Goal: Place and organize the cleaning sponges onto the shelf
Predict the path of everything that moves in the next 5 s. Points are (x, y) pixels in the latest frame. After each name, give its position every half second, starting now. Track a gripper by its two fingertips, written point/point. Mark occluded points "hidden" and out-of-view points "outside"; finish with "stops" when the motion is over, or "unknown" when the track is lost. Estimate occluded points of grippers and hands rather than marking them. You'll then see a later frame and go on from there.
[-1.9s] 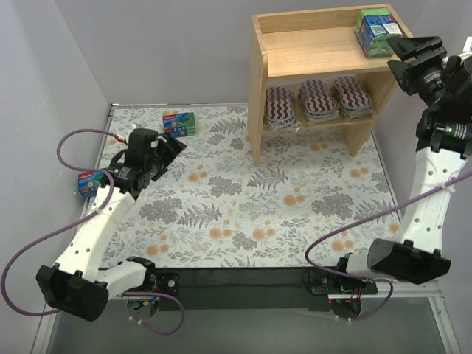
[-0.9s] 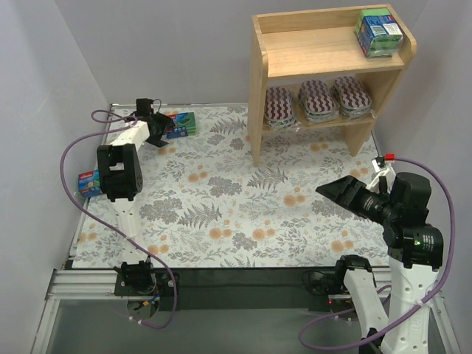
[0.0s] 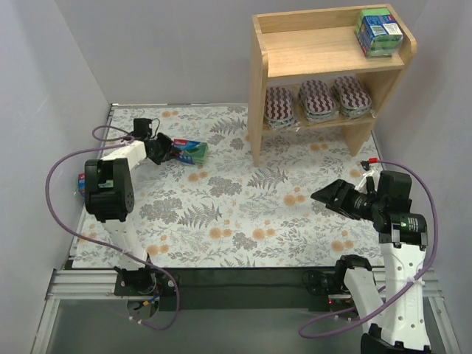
green sponge pack with blue label: (190, 151) (232, 208) (267, 206) (271, 207) (273, 207) (274, 207) (272, 185) (290, 121) (324, 38) (337, 34) (341, 37)
left gripper: (181, 150)/(178, 154) (222, 204)/(218, 209) (256, 203)/(252, 208) (260, 203)/(256, 210) (263, 204)/(259, 210) (261, 200)/(250, 212) (230, 167)/(215, 185) (209, 148)/(194, 167) (205, 150)/(189, 169) (202, 153)/(185, 172) (199, 155)/(182, 176)
right gripper: (310, 196)/(325, 206) (299, 215)/(313, 224) (284, 209)/(298, 219) (284, 207)/(295, 215) (283, 208)/(291, 213) (285, 209)/(290, 212) (286, 188)/(290, 191) (305, 128)/(309, 132) (338, 50)/(342, 56) (346, 43)/(350, 50) (350, 37)/(351, 48)

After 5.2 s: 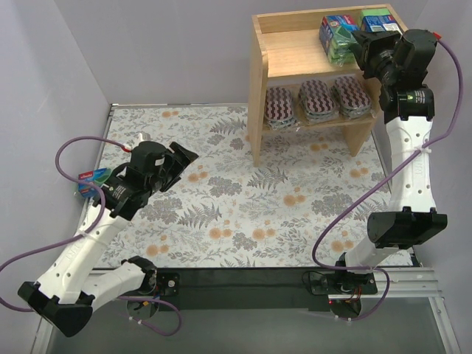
green sponge pack with blue label: (97, 182) (97, 182) (97, 182) hidden hidden (100, 183) (100, 183) (120, 175) (162, 181) (210, 199) (249, 214)
left gripper: (198, 156)/(181, 178) (188, 136)/(168, 163) (125, 140)/(119, 179) (117, 167)/(122, 198) (113, 175)/(117, 200) (114, 172)/(114, 198) (114, 169)/(110, 188) (126, 164)/(124, 182) (162, 173)/(161, 192) (209, 194)/(207, 212) (245, 210)/(243, 228)
right gripper: (351, 32)/(350, 46) (350, 24)/(348, 51) (313, 125)/(325, 135) (299, 164)/(305, 167) (296, 172)/(310, 176) (296, 171)/(309, 176) (296, 172)/(309, 177) (296, 177)/(310, 183) (289, 188)/(304, 195) (279, 201)/(294, 209) (269, 211)/(285, 220)

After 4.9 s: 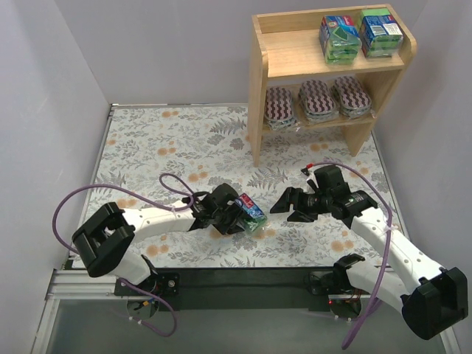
green sponge pack with blue label: (249, 214) (250, 215) (250, 215) (249, 215) (249, 211) (245, 187) (242, 163) (269, 92) (298, 28) (300, 37) (296, 45)
left gripper: (246, 211)/(245, 229) (242, 207)/(235, 225) (235, 203)/(223, 221) (220, 199)/(209, 218) (219, 197)/(207, 216) (214, 195)/(203, 214) (210, 192)/(199, 211) (211, 191)/(200, 210) (214, 191)/(201, 209) (214, 189)/(202, 209) (217, 186)/(203, 206)
right gripper: (270, 211)/(287, 220) (264, 213)/(280, 221) (258, 215)/(272, 223) (253, 218)/(265, 227) (255, 217)/(267, 226) (257, 196)/(265, 202) (258, 175)/(263, 179) (281, 108)/(285, 113) (304, 47)/(308, 53) (306, 45)/(309, 56) (309, 21)/(307, 53)

